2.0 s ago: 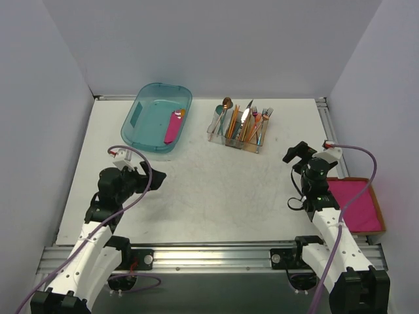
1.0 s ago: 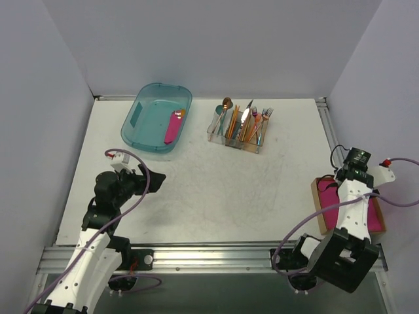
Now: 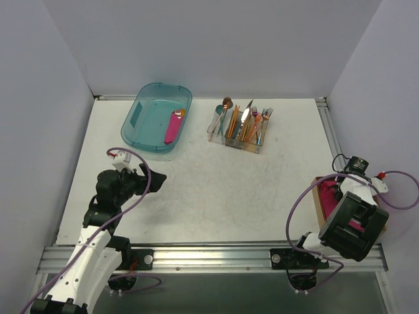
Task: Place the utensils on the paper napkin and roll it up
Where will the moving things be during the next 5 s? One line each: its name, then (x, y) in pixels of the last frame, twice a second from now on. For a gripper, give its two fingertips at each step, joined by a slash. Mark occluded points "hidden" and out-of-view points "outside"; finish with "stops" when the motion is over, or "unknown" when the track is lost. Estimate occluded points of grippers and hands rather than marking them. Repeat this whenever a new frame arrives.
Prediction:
pink paper napkin: (350, 205) (350, 205) (348, 202) (341, 196) (331, 190) (329, 190) (330, 190) (331, 189) stops
second pink paper napkin: hidden hidden (349, 204) (345, 199) (340, 195) (339, 194) (339, 194) (340, 191) (341, 189) stops
right gripper: (336, 194)/(344, 191) (339, 190)/(342, 189) (341, 182)/(344, 181) (335, 177)/(337, 176) (316, 170)/(320, 171) (303, 165)/(312, 173) (296, 168)/(306, 175) (295, 185)/(306, 181) (295, 201)/(305, 186) (295, 210)/(305, 189) (296, 206)/(302, 191)

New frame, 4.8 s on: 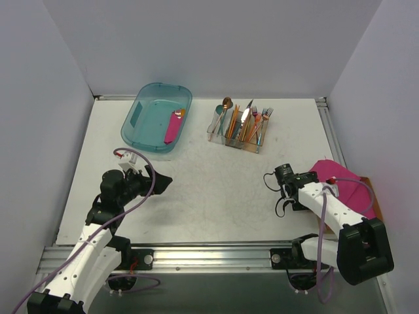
pink paper napkin: (334, 188) (331, 188) (326, 187) (298, 187) (260, 187) (249, 187) (248, 187) (237, 188) (233, 189) stops
left gripper: (172, 178)/(172, 180) (172, 178)/(172, 180) (172, 177)/(172, 179) (171, 177)/(171, 179) (171, 176)/(171, 178) (172, 177)/(172, 179) (179, 180)/(179, 182) (179, 180)/(179, 182) (190, 181)/(190, 184) (205, 181)/(205, 184) (219, 179)/(219, 182)
right gripper: (295, 209)/(305, 188) (296, 200)/(299, 195) (292, 196)/(293, 193) (273, 198)/(274, 195) (240, 198)/(242, 195) (233, 190)/(239, 176) (241, 190)/(243, 187) (228, 194)/(230, 191) (242, 165)/(247, 165) (253, 140)/(261, 142) (255, 130)/(263, 131)

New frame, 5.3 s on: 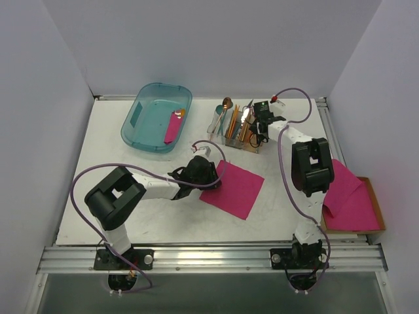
pink paper napkin: (232, 189) (227, 187) stops
copper fork: (259, 125) (258, 125) (256, 124) (253, 123) (247, 128) (228, 155) (220, 171) (220, 175) stops
left gripper: (221, 181)/(221, 184) (216, 178)/(216, 181) (214, 175)/(214, 178) (216, 173)/(216, 175) (214, 170)/(214, 173) (199, 175)/(199, 177) (192, 184)/(192, 186) stops
right gripper: (255, 129)/(261, 130) (255, 128)/(259, 129) (254, 127)/(257, 128) (252, 128)/(254, 128) (246, 133)/(248, 134) (228, 158)/(230, 158) (220, 174)/(222, 174) (219, 177)/(222, 177) (219, 175)/(224, 175) (229, 171)/(236, 171) (239, 171)/(246, 171)

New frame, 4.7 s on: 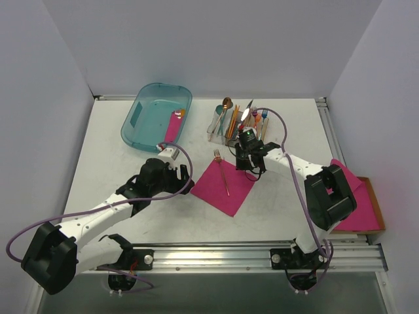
right gripper: (238, 169)/(244, 169) (241, 172)/(247, 173) (244, 176)/(250, 177) (245, 161)/(251, 162) (235, 130)/(242, 132) (227, 125)/(235, 127) (228, 123)/(236, 126) stops

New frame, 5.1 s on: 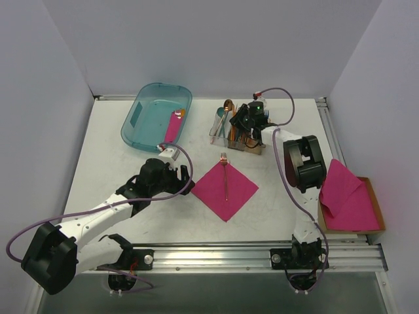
orange chopsticks: (234, 123) (234, 123) (234, 123) (234, 123) (234, 122) (236, 116) (239, 106) (229, 152) (225, 177) (222, 181) (222, 179)
right gripper: (230, 121)/(236, 128) (230, 119)/(236, 126) (231, 121)/(236, 126) (231, 122)/(235, 126) (231, 122)/(235, 125) (234, 114)/(237, 117) (237, 103)/(240, 105) (226, 147)/(230, 149) (223, 174)/(226, 175) (219, 177)/(223, 177) (219, 175)/(224, 175)

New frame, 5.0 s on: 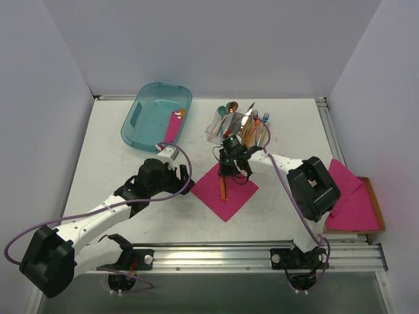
pink paper napkin: (225, 190) (225, 190) (225, 190) (225, 190) (225, 190) (225, 190) (225, 190) (225, 190) (225, 190) (222, 192) (216, 196)
copper fork: (225, 176) (225, 176) (225, 176) (225, 176) (225, 176) (225, 176) (225, 176) (225, 176) (225, 176) (225, 179) (223, 184)
right gripper: (219, 175)/(224, 175) (216, 176)/(226, 176) (213, 178)/(225, 177) (212, 179)/(224, 178) (215, 180)/(223, 179) (216, 177)/(223, 177) (218, 177)/(224, 177) (224, 177)/(230, 178) (243, 181)/(248, 182) (241, 193)/(245, 194) (235, 205)/(238, 207)

